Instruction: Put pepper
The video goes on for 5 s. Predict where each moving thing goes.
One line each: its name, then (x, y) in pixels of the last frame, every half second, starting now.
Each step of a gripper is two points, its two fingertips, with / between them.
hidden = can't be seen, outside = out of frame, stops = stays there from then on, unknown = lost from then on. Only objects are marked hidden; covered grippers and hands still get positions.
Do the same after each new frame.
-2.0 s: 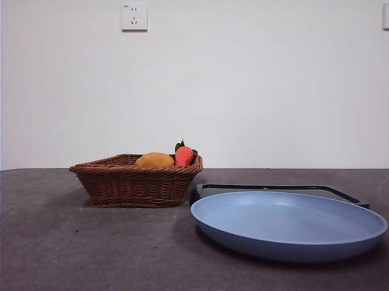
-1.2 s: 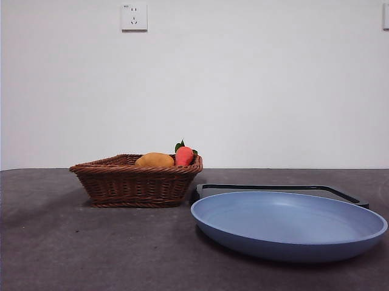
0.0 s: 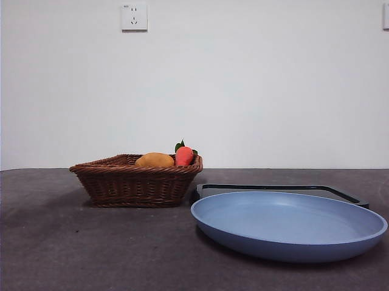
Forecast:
blue plate: (289, 227) (289, 227) (288, 227) (292, 205) (310, 104) (323, 43) (325, 35) (325, 35) (320, 48) (298, 89) (277, 111)
green pepper: hidden hidden hidden hidden hidden hidden hidden hidden (148, 147) (173, 86) (235, 103)
left gripper: outside outside outside outside (83, 76)/(119, 60) (126, 138)/(161, 132) (127, 184)/(167, 181) (138, 185)/(155, 183) (142, 151)/(159, 151) (164, 88)/(188, 91) (221, 108)/(247, 112)
right gripper: outside (340, 127)/(377, 141) (333, 205)/(362, 211) (349, 196)/(357, 196) (376, 90)/(383, 92) outside outside outside outside (365, 77)/(372, 80) (343, 104)/(351, 108)

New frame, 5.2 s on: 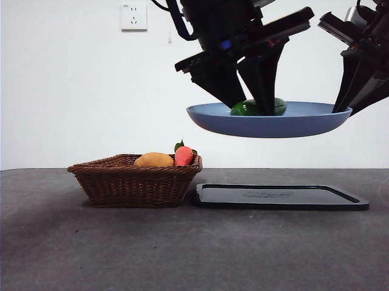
blue plate: (269, 119) (271, 120) (281, 129) (293, 167) (282, 178) (284, 185) stops
green pepper: (258, 109) (260, 112) (267, 120) (285, 161) (277, 175) (279, 183) stops
left gripper: (243, 116)/(269, 119) (235, 120)/(271, 119) (233, 79)/(263, 71) outside outside outside outside outside outside outside outside
right gripper: (334, 114)/(344, 118) (338, 114)/(351, 119) (350, 130)/(355, 137) (354, 166)/(359, 172) (333, 178)/(337, 184) (336, 183)/(343, 189) (347, 141)/(363, 146) (374, 9)/(388, 13) outside outside outside

